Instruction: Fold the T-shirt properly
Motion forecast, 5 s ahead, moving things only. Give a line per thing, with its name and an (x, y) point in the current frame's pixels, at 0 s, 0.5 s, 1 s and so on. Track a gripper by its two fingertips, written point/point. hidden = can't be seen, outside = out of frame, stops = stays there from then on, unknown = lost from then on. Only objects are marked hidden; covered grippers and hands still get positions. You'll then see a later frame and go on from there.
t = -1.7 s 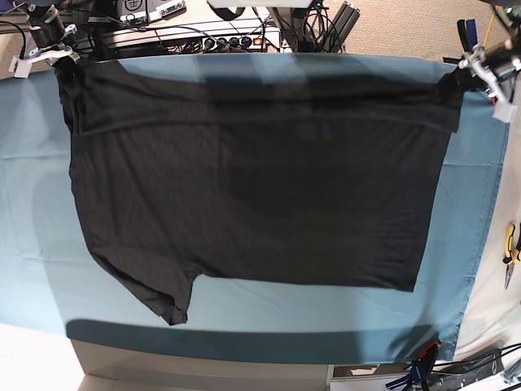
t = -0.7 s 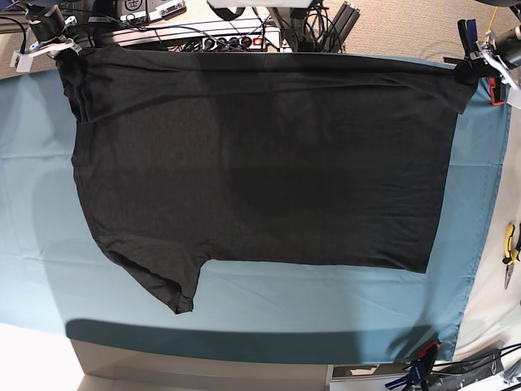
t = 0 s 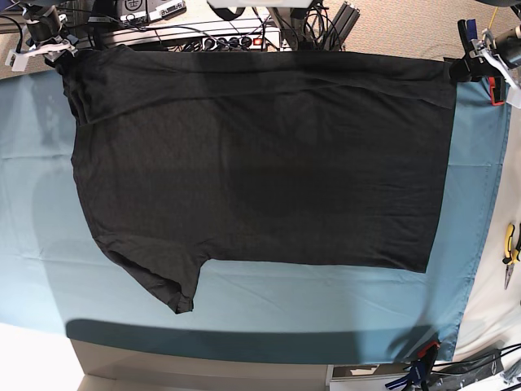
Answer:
robot's left gripper: (469, 80)/(458, 80) (471, 84)/(460, 83) (515, 186)/(496, 175) outside (519, 269)/(502, 264) (471, 275)/(455, 272) (473, 276)/(457, 272) (473, 276)/(457, 272) (473, 273)/(457, 270) (444, 251)/(430, 253) (452, 270)/(439, 277)
robot's right gripper: (76, 69)/(65, 62) (12, 79)/(2, 71) outside (19, 252)/(2, 247) (66, 287)/(54, 278) (104, 293)/(93, 285) (110, 246)/(97, 240) (118, 249)/(106, 243) (120, 248)/(116, 246) (117, 236)/(116, 236) (116, 235)/(116, 234)

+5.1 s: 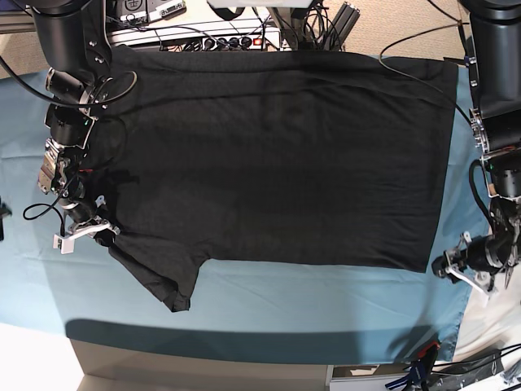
robot's left gripper: (451, 267)/(438, 273) (451, 253)/(439, 259) (448, 238)/(436, 244) (433, 238)/(422, 244) (429, 250)/(417, 255) (426, 252)/(420, 255) (427, 258)/(426, 258) (431, 258)/(430, 258) (433, 260)/(432, 260) (449, 253)/(449, 253) (447, 255)/(447, 255)
robot's right gripper: (117, 235)/(116, 234) (117, 234)/(116, 234) (117, 234)/(116, 234) (117, 234)/(116, 234) (117, 234)/(116, 234) (117, 234)/(116, 234) (117, 234)/(116, 234) (115, 236)/(114, 235) (118, 231)/(117, 230) (112, 216)/(112, 216) (104, 205)/(104, 205)

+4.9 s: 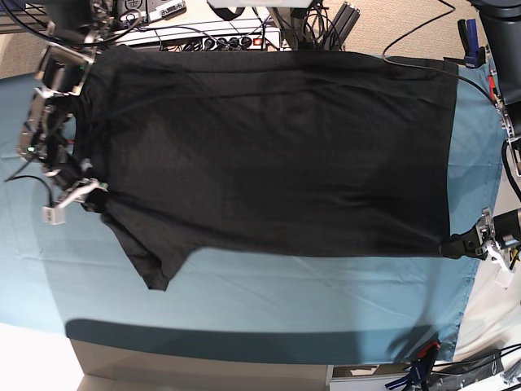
black T-shirt: (257, 158) (256, 153) (255, 149) (253, 147) (250, 145) (248, 135) (247, 131) (248, 128) (252, 117) (254, 110) (255, 109)
robot's left gripper: (448, 255)/(447, 255) (441, 225)/(441, 225) (445, 216)/(444, 216) (425, 197)/(424, 197) (415, 166)/(415, 166) (428, 150)/(428, 150) (440, 158)/(440, 157) (448, 168)/(448, 167) (456, 167)/(456, 167) (453, 148)/(453, 148) (447, 139)/(446, 139)
robot's right gripper: (111, 205)/(110, 205) (101, 204)/(100, 203) (103, 204)/(103, 204) (103, 204)/(103, 203) (105, 199)/(104, 199) (100, 201)/(100, 201) (80, 206)/(80, 206) (88, 198)/(88, 198) (56, 170)/(55, 170) (63, 151)/(62, 151) (73, 128)/(73, 128)

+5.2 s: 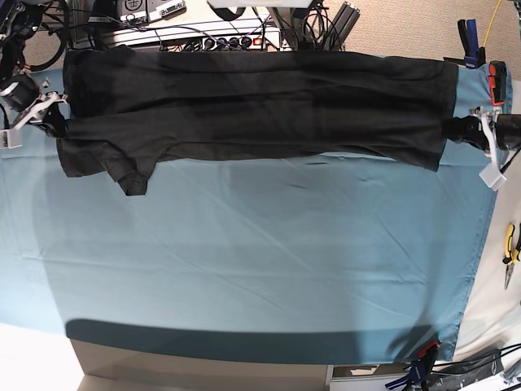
robot's left gripper: (447, 136)/(446, 135) (445, 122)/(445, 122) (445, 122)/(445, 122) (449, 125)/(441, 119) (458, 129)/(446, 121) (465, 123)/(446, 115) (463, 124)/(444, 116) (445, 120)/(427, 113) (442, 120)/(425, 111) (439, 129)/(422, 117) (439, 129)/(422, 116)
robot's right gripper: (68, 128)/(68, 128) (77, 109)/(77, 109) (82, 100)/(81, 100) (85, 100)/(78, 101) (86, 105)/(73, 106) (85, 109)/(72, 109) (85, 109)/(72, 110) (85, 109)/(72, 109) (51, 156)/(38, 154) (93, 172)/(80, 170) (131, 184)/(120, 182)

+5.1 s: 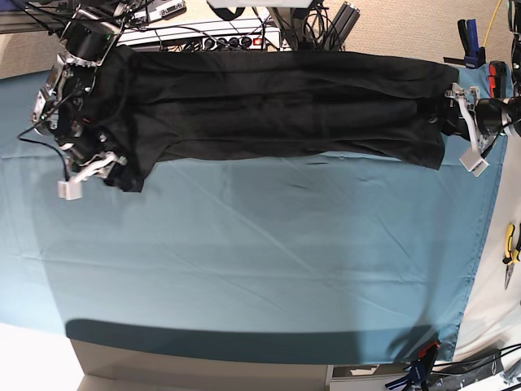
robot's right gripper: (137, 181)/(125, 180) (136, 179)/(124, 178) (127, 176)/(127, 176) (129, 184)/(128, 184) (137, 137)/(136, 138) (149, 103)/(148, 104) (155, 96)/(155, 96) (168, 106)/(167, 107) (174, 104)/(173, 105) (170, 113)/(150, 124) (68, 146)/(46, 146)

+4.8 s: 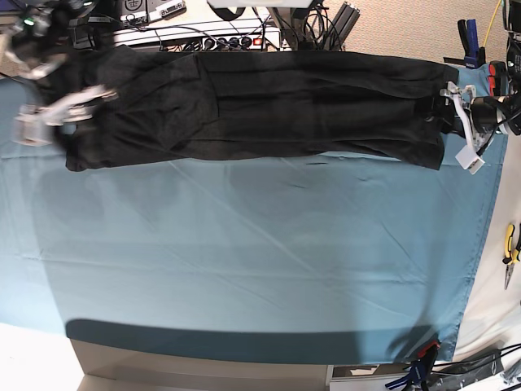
black T-shirt: (256, 107) (256, 107) (256, 107) (243, 107) (227, 107) (210, 107) (204, 108) (203, 108) (200, 107) stops
robot's left gripper: (437, 127)/(420, 115) (440, 127)/(426, 118) (436, 125)/(435, 124) (405, 125)/(404, 124) (368, 133)/(367, 131) (310, 114)/(309, 112) (268, 118)/(267, 116) (264, 120)/(263, 118) (244, 105)/(244, 103) (238, 113)/(237, 111) (238, 113)/(237, 111)
robot's right gripper: (105, 149)/(83, 153) (54, 140)/(33, 138) (52, 133)/(31, 131) (49, 129)/(28, 126) stops

